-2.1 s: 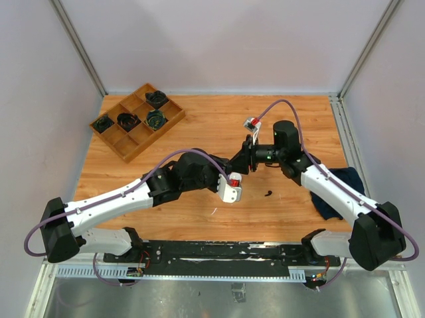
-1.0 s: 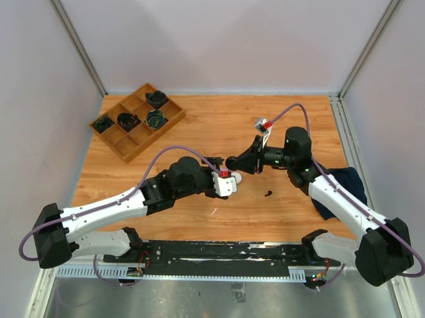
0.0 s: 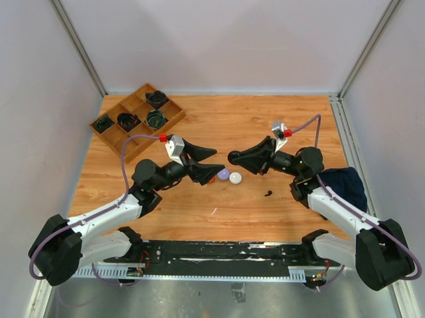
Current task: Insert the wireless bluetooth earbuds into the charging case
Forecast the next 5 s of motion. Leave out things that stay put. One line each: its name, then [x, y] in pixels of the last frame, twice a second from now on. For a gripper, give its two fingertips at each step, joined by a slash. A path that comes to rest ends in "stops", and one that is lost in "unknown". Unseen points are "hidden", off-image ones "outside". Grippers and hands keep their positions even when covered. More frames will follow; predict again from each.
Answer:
black round charging case: [234, 158] [233, 159] [232, 160] [230, 162] [229, 164] [228, 165] [227, 167] [226, 170] stops
robot's left gripper: [216, 151]/[224, 164] [222, 156]/[225, 163] [225, 157]/[227, 163] [227, 158]/[228, 162] [226, 159]/[227, 163] [225, 161]/[227, 165] [226, 162]/[227, 167] [225, 165]/[226, 169] stops
robot's right gripper: [234, 159]/[235, 155] [232, 161]/[233, 157] [229, 164]/[230, 160] [228, 165]/[228, 161] [227, 168]/[227, 161] [227, 169]/[227, 163] [226, 173]/[225, 167] [225, 176]/[224, 170] [225, 180]/[224, 172] stops

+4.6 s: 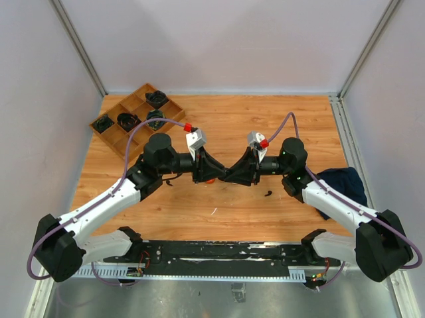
robot's left gripper: [224, 168]/[225, 172] [221, 162]/[224, 171] [217, 158]/[224, 173] [214, 151]/[222, 165] [210, 148]/[220, 161] [197, 151]/[211, 160] [176, 173]/[194, 173] [163, 181]/[176, 177] [161, 183]/[170, 181] [168, 180]/[175, 179] [171, 181]/[178, 180]

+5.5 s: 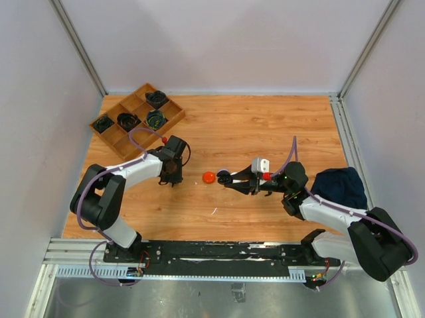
black round charging case: [224, 177] [224, 177] [224, 175] [224, 169] [223, 163] [223, 158] stops
robot's left gripper: [172, 181]/[178, 181] [174, 181]/[178, 181] [174, 180]/[178, 180] [187, 159]/[191, 159] [199, 148]/[203, 148] [212, 147]/[215, 148] [219, 151]/[222, 153] [221, 152]/[223, 154] [221, 153]/[223, 155] [220, 155]/[223, 157] [218, 155]/[224, 160]
robot's right gripper: [225, 184]/[225, 178] [225, 184]/[225, 178] [225, 182]/[226, 176] [225, 173]/[226, 167] [222, 167]/[224, 161] stops

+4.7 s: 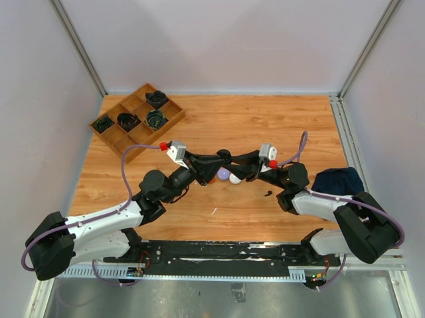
black round charging case: [224, 157] [224, 157] [224, 157] [224, 157] [224, 157] [222, 160] [219, 163] [217, 165] [215, 168] stops
robot's left gripper: [220, 156]/[224, 159] [214, 155]/[223, 161] [208, 155]/[220, 162] [205, 156]/[218, 161] [202, 153]/[214, 160] [204, 160]/[212, 171] [209, 163]/[213, 175] [211, 164]/[214, 174] [213, 169]/[215, 178] [213, 174]/[214, 179] [211, 174]/[212, 179]
robot's right gripper: [222, 163]/[224, 158] [222, 164]/[223, 158] [222, 164]/[223, 158] [222, 164]/[223, 158] [222, 164]/[223, 158] [220, 167]/[221, 162] [218, 170]/[219, 165] [217, 173]/[217, 167] [216, 175]/[215, 169] [215, 178]/[215, 172] [216, 181]/[214, 172]

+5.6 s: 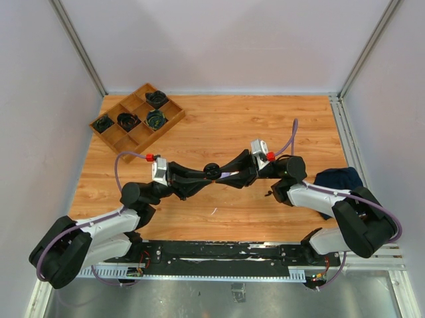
black round charging case: [212, 171] [212, 172] [212, 171] [211, 171] [210, 171] [210, 170] [209, 170] [208, 170] [206, 171] [204, 171] [203, 172]
robot's right gripper: [216, 180]/[214, 172] [216, 179]/[215, 173] [215, 177]/[215, 172] [215, 177]/[214, 171] [213, 178]/[213, 172] [213, 177]/[213, 171] [213, 176]/[212, 171] [213, 178]/[212, 172] [212, 179]/[211, 173] [213, 183]/[211, 170] [223, 175]/[225, 162]

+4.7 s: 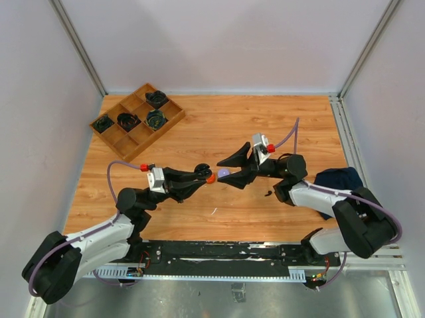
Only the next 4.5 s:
robot's right gripper: [218, 178]/[217, 164] [231, 172]/[239, 164] [258, 190]/[271, 187] [269, 191]/[276, 191] [269, 191]/[274, 191] [269, 191]/[272, 191] [259, 179]/[262, 178] [240, 164]/[242, 161] [222, 168]/[223, 164] [206, 177]/[206, 173]

